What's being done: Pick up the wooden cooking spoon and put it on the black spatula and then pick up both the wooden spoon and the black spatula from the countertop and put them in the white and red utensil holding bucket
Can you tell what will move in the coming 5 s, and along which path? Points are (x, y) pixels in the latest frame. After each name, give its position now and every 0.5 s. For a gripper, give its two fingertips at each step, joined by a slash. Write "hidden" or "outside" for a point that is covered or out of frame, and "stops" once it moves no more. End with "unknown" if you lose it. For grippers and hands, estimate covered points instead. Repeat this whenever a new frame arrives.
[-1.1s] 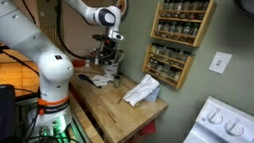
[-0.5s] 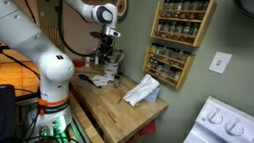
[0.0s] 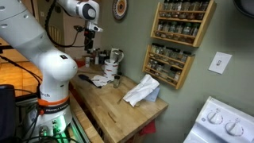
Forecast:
gripper: (89, 54)/(86, 51) (86, 53)/(84, 50) (86, 53)/(84, 50) (81, 57)/(78, 54) (79, 62)/(77, 59) (81, 63)/(79, 60) (85, 69)/(83, 65) (87, 70)/(85, 67) (89, 72)/(88, 70) (91, 73)/(89, 70) (91, 73)/(90, 72)

